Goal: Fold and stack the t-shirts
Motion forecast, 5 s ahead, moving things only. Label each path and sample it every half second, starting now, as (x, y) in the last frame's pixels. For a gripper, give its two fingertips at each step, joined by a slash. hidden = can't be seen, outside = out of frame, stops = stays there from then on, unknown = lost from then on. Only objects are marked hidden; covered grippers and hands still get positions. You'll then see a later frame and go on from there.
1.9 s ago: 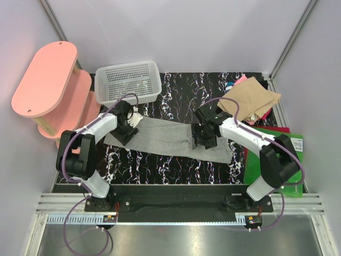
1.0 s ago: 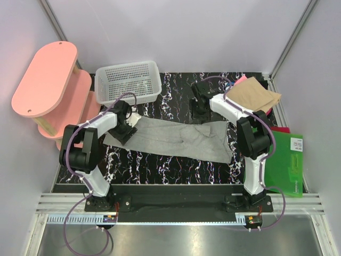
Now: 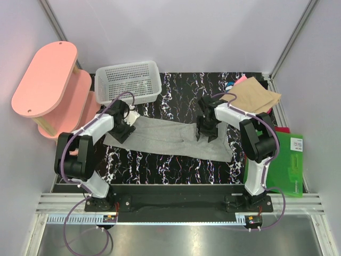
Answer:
grey t-shirt: (172, 139) (172, 134) (174, 136) (173, 138) (165, 136) (164, 130) (166, 126) (169, 125) stops
robot's left gripper: (114, 135)/(122, 142) (112, 138)/(120, 145) (123, 122)/(131, 128) (121, 135)/(128, 141) (115, 154)/(122, 159) (124, 156)/(130, 161) (136, 153)/(140, 157) (145, 160)/(148, 164) (113, 135)/(119, 139) (97, 142)/(104, 144) (87, 145)/(94, 146)
robot's right gripper: (198, 140)/(208, 141) (202, 131)/(211, 133) (204, 135)/(215, 136) (204, 135)/(214, 136) (194, 116)/(204, 118) (189, 101)/(197, 103) (196, 94)/(203, 97) (188, 86)/(195, 89) (170, 115)/(179, 115) (157, 162)/(165, 158) (142, 161)/(151, 154)

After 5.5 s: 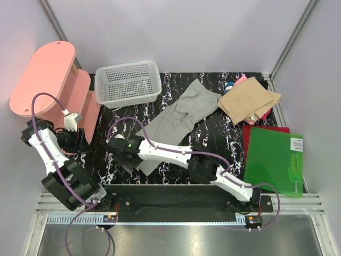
grey t-shirt: (171, 125) (171, 125) (171, 125) (170, 133) (173, 132) (175, 130) (178, 127) (180, 125) (183, 124) stops
robot's left gripper: (85, 148)/(91, 149) (88, 151)/(94, 152) (88, 151)/(94, 153) (88, 151)/(95, 153) (88, 151)/(95, 153) (90, 151)/(96, 152) (91, 150)/(97, 152) (100, 150)/(106, 154) (103, 154)/(109, 158) (105, 155)/(110, 158) (105, 156)/(111, 159)
robot's right gripper: (133, 169)/(141, 160) (135, 171)/(143, 163) (141, 165)/(141, 165) (136, 178)/(136, 178) (146, 159)/(147, 159) (161, 146)/(161, 146) (174, 133)/(175, 133) (184, 135)/(185, 135) (186, 128)/(187, 128) (180, 126)/(181, 126) (189, 121)/(190, 121)

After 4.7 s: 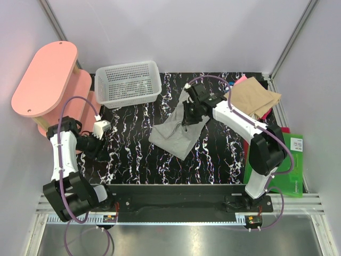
robot's left gripper: (105, 156)/(110, 159) (105, 156)/(110, 159) (105, 157)/(111, 161) (112, 157)/(117, 161) (121, 147)/(126, 151) (119, 147)/(124, 152) (117, 149)/(122, 155) (117, 150)/(122, 155) (127, 148)/(131, 154) (157, 137)/(160, 141) (164, 138)/(167, 142)
robot's right gripper: (184, 124)/(184, 124) (190, 124)/(191, 124) (192, 118)/(208, 118) (170, 120)/(185, 118) (165, 134)/(178, 134) (163, 132)/(175, 132) (167, 118)/(179, 119) (166, 101)/(177, 102) (184, 115)/(194, 116) (193, 121)/(199, 123) (191, 124)/(196, 125)

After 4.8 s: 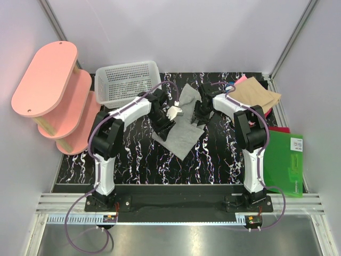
grey t-shirt: (184, 122) (180, 126) (177, 131) (176, 133) (176, 133) (176, 133) (176, 133) (177, 131) (171, 140) (158, 158) (163, 146)
robot's left gripper: (163, 137)/(166, 141) (161, 142)/(163, 146) (140, 155)/(143, 161) (142, 135)/(145, 141) (113, 124)/(119, 127) (112, 125)/(119, 128) (112, 125)/(118, 128) (112, 123)/(118, 126) stops
robot's right gripper: (192, 123)/(197, 125) (190, 125)/(194, 127) (181, 136)/(186, 138) (185, 129)/(193, 129) (159, 160)/(170, 149) (154, 172)/(160, 159) (153, 168)/(159, 157) (159, 161)/(162, 156) (155, 166)/(155, 166) (137, 177)/(137, 177) (161, 138)/(161, 138)

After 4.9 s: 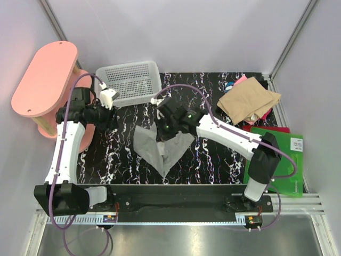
grey t-shirt: (163, 146) (164, 144) (168, 141) (174, 137) (175, 137) (174, 135) (172, 136) (172, 136) (173, 137) (174, 140) (175, 144)
robot's left gripper: (112, 122)/(118, 126) (125, 127)/(131, 131) (149, 143)/(152, 148) (154, 144)/(158, 148) (156, 142)/(159, 145) (150, 142)/(154, 145) (145, 131)/(148, 134) (130, 116)/(135, 119) (154, 131)/(158, 137) (171, 149)/(174, 154) (164, 156)/(166, 160)
robot's right gripper: (158, 140)/(158, 140) (173, 134)/(173, 134) (176, 133)/(179, 134) (179, 122)/(194, 123) (177, 121)/(190, 123) (183, 132)/(192, 137) (182, 133)/(190, 139) (164, 110)/(172, 115) (167, 117)/(174, 123) (170, 120)/(176, 126) (174, 123)/(179, 128)

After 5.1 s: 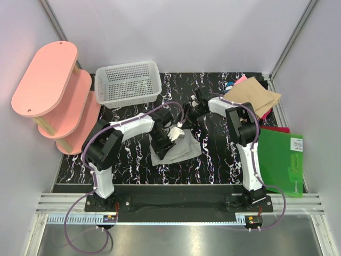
grey t-shirt: (175, 145) (181, 141) (183, 142) (183, 142) (183, 142) (182, 142) (181, 141) (179, 140) (179, 140) (191, 118) (208, 85)
robot's left gripper: (160, 155)/(162, 159) (159, 148)/(161, 153) (164, 149)/(166, 153) (161, 158)/(163, 161) (161, 155)/(164, 159) (166, 139)/(168, 143) (165, 145)/(167, 148) (165, 145)/(168, 148) (165, 145)/(167, 148) (139, 123)/(143, 126) (129, 138)/(133, 141)
robot's right gripper: (174, 124)/(180, 129) (183, 122)/(194, 131) (187, 122)/(198, 131) (198, 125)/(209, 134) (199, 138)/(211, 147) (194, 134)/(203, 143) (191, 132)/(199, 141) (181, 133)/(188, 140) (186, 140)/(186, 140) (193, 116)/(194, 117) (220, 73)/(221, 73)

